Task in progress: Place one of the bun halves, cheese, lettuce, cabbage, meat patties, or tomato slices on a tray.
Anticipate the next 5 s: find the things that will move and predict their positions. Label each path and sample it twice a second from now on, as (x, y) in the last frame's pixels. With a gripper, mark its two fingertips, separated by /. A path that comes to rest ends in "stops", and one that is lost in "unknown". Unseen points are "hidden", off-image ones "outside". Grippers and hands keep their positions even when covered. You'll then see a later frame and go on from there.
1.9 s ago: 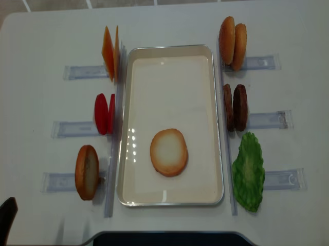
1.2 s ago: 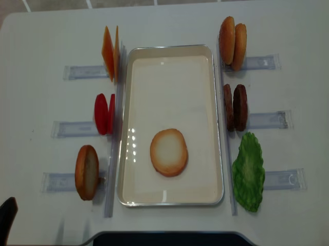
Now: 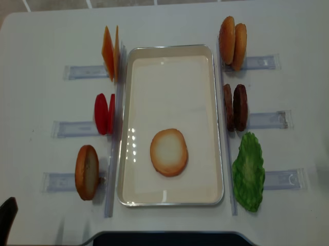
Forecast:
green lettuce leaf: (251, 168) (251, 168) (251, 168) (251, 168) (251, 168) (251, 168) (251, 168) (251, 168) (252, 168) (255, 173) (249, 149)
right gripper: outside outside (298, 156)/(326, 157) (271, 162)/(299, 163) (259, 157)/(288, 159) (254, 155)/(284, 157) (254, 156)/(284, 158) (257, 157)/(277, 159) (262, 158)/(270, 160) (266, 162)/(271, 163) (258, 140)/(262, 141)

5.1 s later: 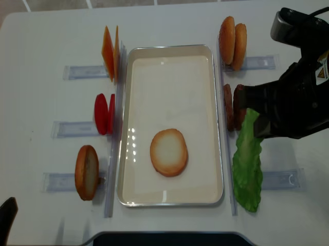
green lettuce leaf: (248, 145) (200, 139) (184, 138) (167, 138) (151, 137) (150, 139) (147, 144) (151, 147) (157, 149) (161, 151) (163, 152)
right gripper: (257, 135)/(261, 136) (204, 128)/(209, 129) (188, 128)/(192, 129) (172, 128)/(176, 129) (155, 128)/(159, 129) (151, 130)/(155, 131) (150, 134)/(154, 135) (157, 136)/(161, 137) (166, 136)/(171, 137) (170, 139)/(179, 139) (172, 142)/(188, 142)

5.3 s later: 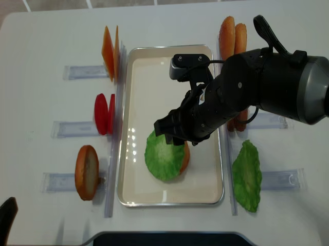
right gripper: (173, 143)/(194, 144) (177, 141)/(204, 141) (181, 130)/(208, 126) (201, 105)/(229, 100) (239, 74)/(267, 71) (279, 54)/(309, 54) (308, 49)/(326, 50) (324, 63)/(328, 66) outside outside outside

